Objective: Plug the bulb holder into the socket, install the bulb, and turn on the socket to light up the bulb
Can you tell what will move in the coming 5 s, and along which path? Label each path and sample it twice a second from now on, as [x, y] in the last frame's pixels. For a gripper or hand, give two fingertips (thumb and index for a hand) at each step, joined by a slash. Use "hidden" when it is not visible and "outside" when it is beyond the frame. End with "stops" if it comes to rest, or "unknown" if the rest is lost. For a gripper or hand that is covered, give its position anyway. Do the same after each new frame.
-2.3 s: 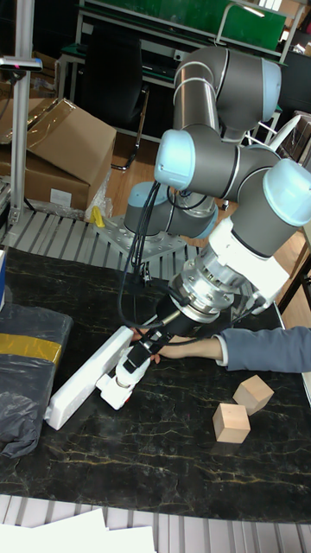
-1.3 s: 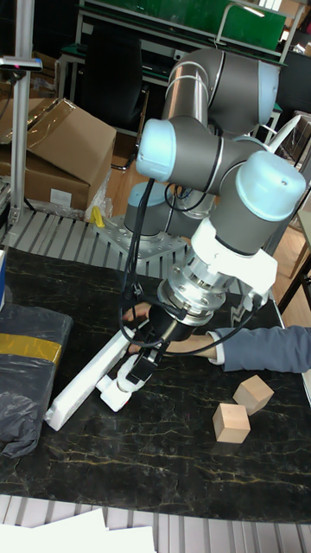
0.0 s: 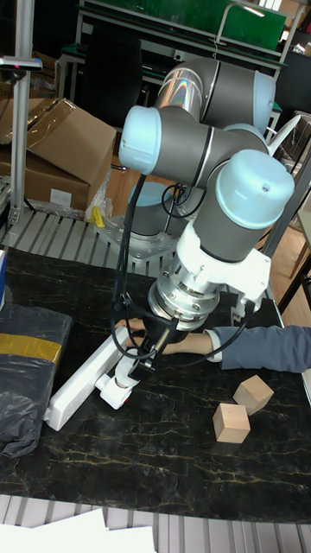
black two-finger gripper: [132, 380]/[132, 361] [132, 378]/[132, 361] [132, 378]/[133, 362] [131, 377]/[135, 363] [130, 377]/[137, 364] [129, 377]/[139, 365] [131, 378]/[140, 365] [131, 379]/[137, 364] [131, 380]/[134, 363] [131, 381]/[131, 362] [132, 382]/[131, 363]

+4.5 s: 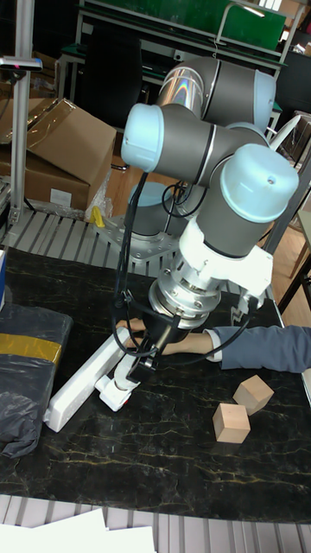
black two-finger gripper: [131, 381]/[131, 362] [132, 382]/[131, 363] [133, 382]/[131, 363] [131, 381]/[133, 363] [129, 380]/[135, 363] [128, 380]/[136, 365] [127, 380]/[138, 366] [128, 380]/[139, 367] stops

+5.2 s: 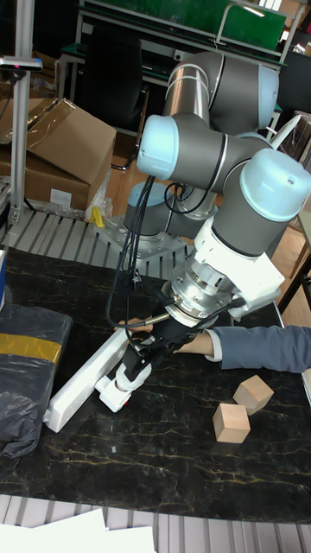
black two-finger gripper: [129, 379]/[141, 366] [132, 382]/[138, 365] [136, 387]/[135, 363] [136, 387]/[133, 363] [134, 386]/[132, 364] [133, 384]/[131, 365] [132, 383]/[132, 365] [131, 382]/[135, 364] [129, 382]/[137, 366] [129, 382]/[140, 367] [130, 382]/[144, 369]

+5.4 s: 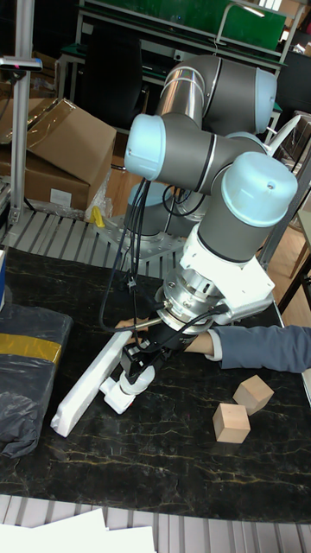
white light bulb: [136, 377] [136, 376] [135, 374] stops
black two-finger gripper: [131, 382]/[147, 370] [131, 381]/[146, 369] [132, 380]/[144, 366] [134, 381]/[141, 365] [137, 382]/[138, 363] [139, 383]/[134, 362] [137, 382]/[134, 362] [133, 380]/[133, 362] [132, 379]/[135, 363] [131, 378]/[138, 364] [130, 378]/[139, 365]

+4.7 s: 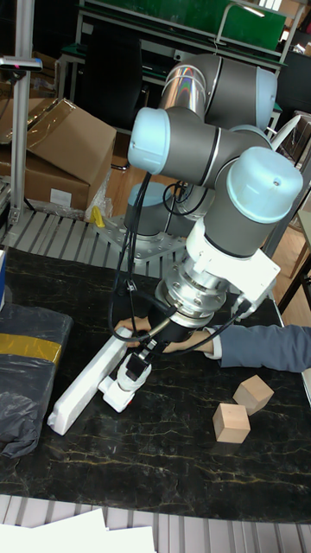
white power strip: [91, 380] [90, 380] [90, 380] [91, 380] [92, 381] [94, 382] [96, 382] stops
white bulb holder: [117, 395] [115, 395] [116, 395] [117, 395] [117, 396] [121, 396] [123, 395] [125, 394] stops
white light bulb: [134, 373] [132, 373] [133, 373] [134, 374] [135, 375] [138, 375] [140, 374] [142, 372] [142, 372] [143, 371] [144, 370]
black two-finger gripper: [131, 378]/[139, 364] [128, 378]/[140, 365] [128, 377]/[143, 366] [128, 376]/[146, 367] [128, 377]/[148, 368] [130, 375]/[152, 370] [131, 372]/[154, 369] [132, 368]/[157, 368] [132, 368]/[158, 368] [133, 366]/[159, 367] [133, 363]/[160, 366]
human hand on the left: outside outside outside outside outside outside outside [245, 425]/[225, 433] [158, 429]/[113, 438] [124, 430]/[72, 436] [125, 428]/[74, 432]

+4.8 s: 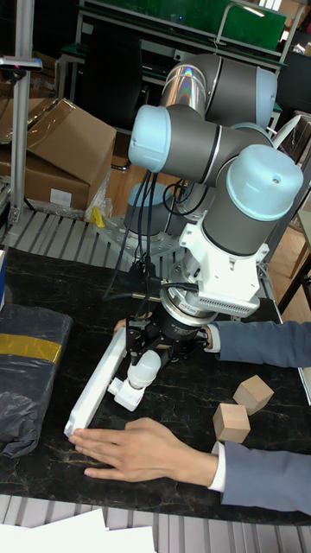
black two-finger gripper: [133, 364]/[159, 366] [134, 363]/[160, 365] [134, 361]/[161, 365] [135, 360]/[161, 364] [134, 360]/[162, 364] [134, 359]/[162, 364] [137, 358]/[163, 362] [149, 357]/[167, 361] [164, 362]/[170, 369] [167, 380]/[172, 375] [171, 397]/[173, 381]
human hand on the left: [125, 428]/[74, 432] [125, 428]/[74, 432] [125, 428]/[74, 433] [125, 429]/[74, 433] [125, 429]/[74, 433] [125, 429]/[74, 433] [125, 429]/[74, 433] [125, 429]/[74, 433] [125, 428]/[75, 431] [125, 428]/[79, 423] [126, 427]/[82, 415]

